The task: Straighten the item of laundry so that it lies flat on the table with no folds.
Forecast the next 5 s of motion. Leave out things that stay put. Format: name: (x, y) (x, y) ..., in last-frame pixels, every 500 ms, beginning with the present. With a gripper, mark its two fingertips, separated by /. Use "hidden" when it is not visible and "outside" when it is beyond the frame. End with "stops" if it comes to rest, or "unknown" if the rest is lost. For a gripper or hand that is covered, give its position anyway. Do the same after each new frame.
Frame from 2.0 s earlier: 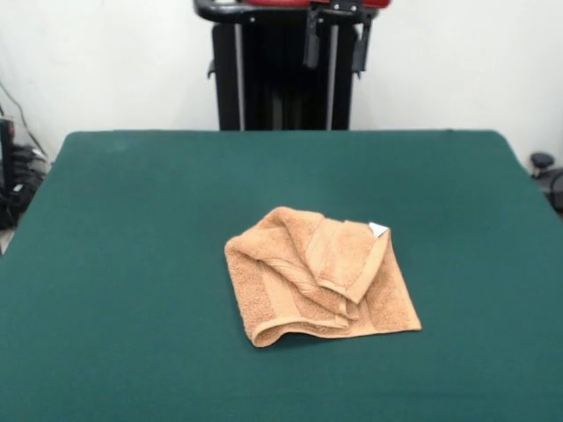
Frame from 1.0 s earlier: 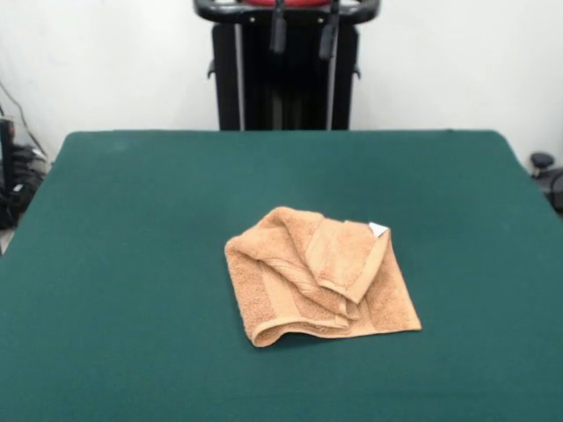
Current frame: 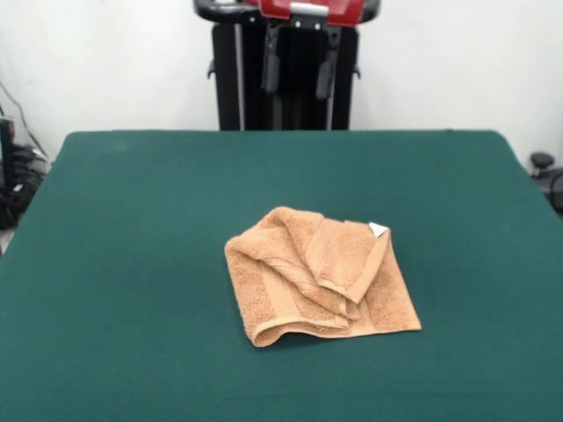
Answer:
gripper: (320, 95)/(280, 90) (323, 140)/(282, 135) (315, 179)/(274, 174) (309, 211)/(265, 206) (310, 227)/(265, 222) (320, 237)/(278, 233) (340, 257)/(299, 254) (353, 263)/(313, 261) (353, 264)/(312, 263) (359, 263)/(318, 262) (368, 282)/(327, 281)

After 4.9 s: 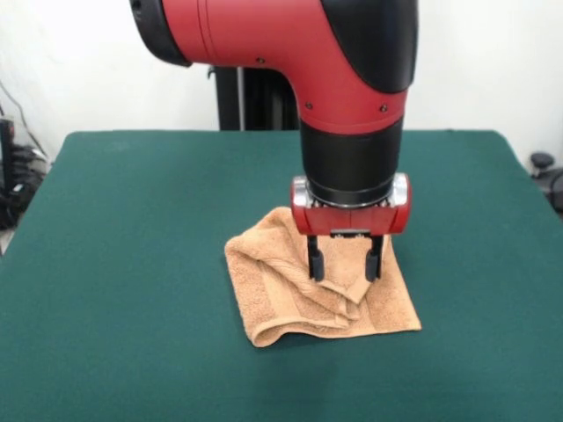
gripper: (368, 274)/(327, 273) (365, 293)/(325, 292) (358, 292)/(318, 291) (356, 299)/(316, 297) (360, 302)/(322, 301) (382, 300)/(344, 300) (390, 300)/(351, 300) (388, 299)/(349, 299) (383, 295)/(346, 295) (377, 300)/(342, 300) (377, 301)/(341, 300)

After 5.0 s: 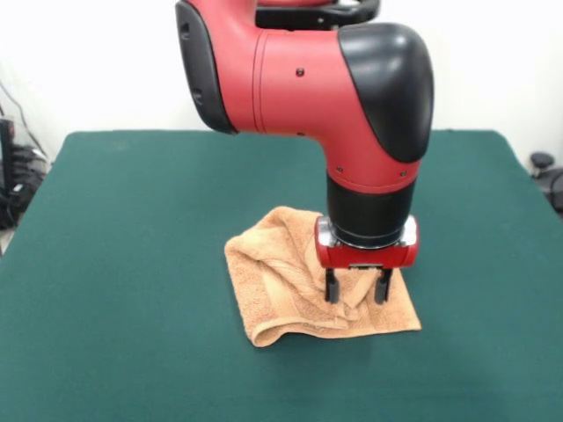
gripper: (377, 301)/(341, 300) (360, 297)/(339, 296) (324, 291)/(324, 291) (307, 286)/(302, 285) (313, 284)/(277, 280) (315, 284)/(280, 279) (318, 284)/(283, 279) (322, 283)/(287, 279) (331, 280)/(296, 276) (337, 268)/(304, 265) (340, 253)/(306, 249)

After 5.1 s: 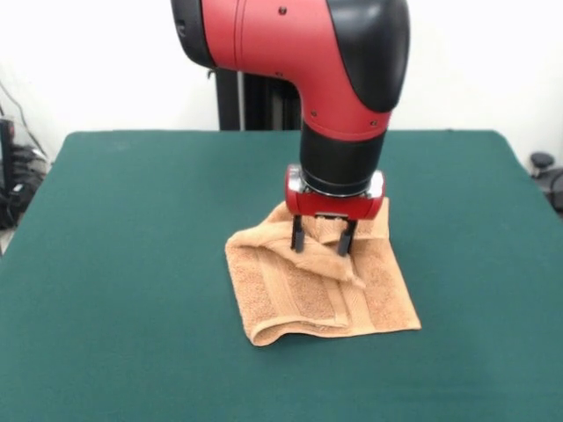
gripper: (340, 252)/(306, 249) (343, 246)/(309, 243) (347, 247)/(313, 244) (349, 248)/(315, 245) (349, 248)/(315, 245) (352, 243)/(319, 241) (366, 235)/(335, 234) (373, 222)/(342, 221) (366, 210)/(336, 209) (366, 196)/(336, 195) (372, 192)/(341, 191)

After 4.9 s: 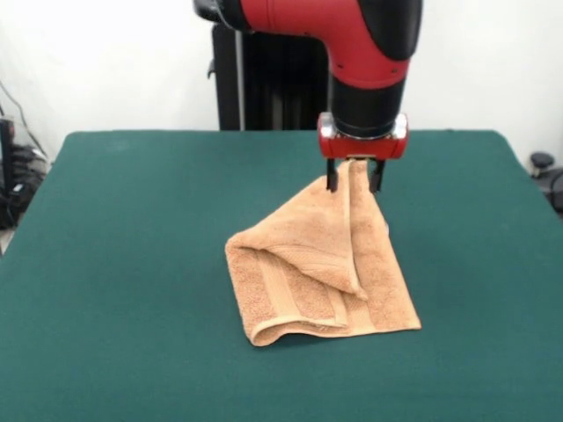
gripper: (370, 189)/(339, 188) (369, 221)/(336, 220) (360, 246)/(325, 243) (346, 245)/(312, 242) (341, 250)/(306, 247) (354, 257)/(318, 254) (351, 258)/(315, 255) (327, 271)/(294, 267) (327, 277)/(294, 273) stops

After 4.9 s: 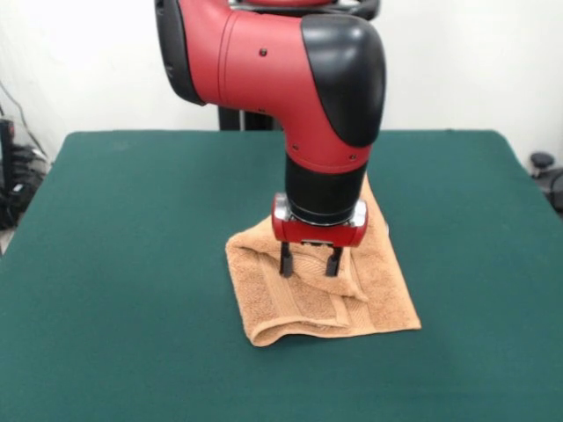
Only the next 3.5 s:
gripper: (327, 278)/(294, 274) (328, 278)/(294, 274) (328, 277)/(295, 274) (329, 276)/(296, 273) (330, 275)/(297, 272) (333, 275)/(300, 272) (324, 273)/(324, 273) (329, 272)/(329, 272)

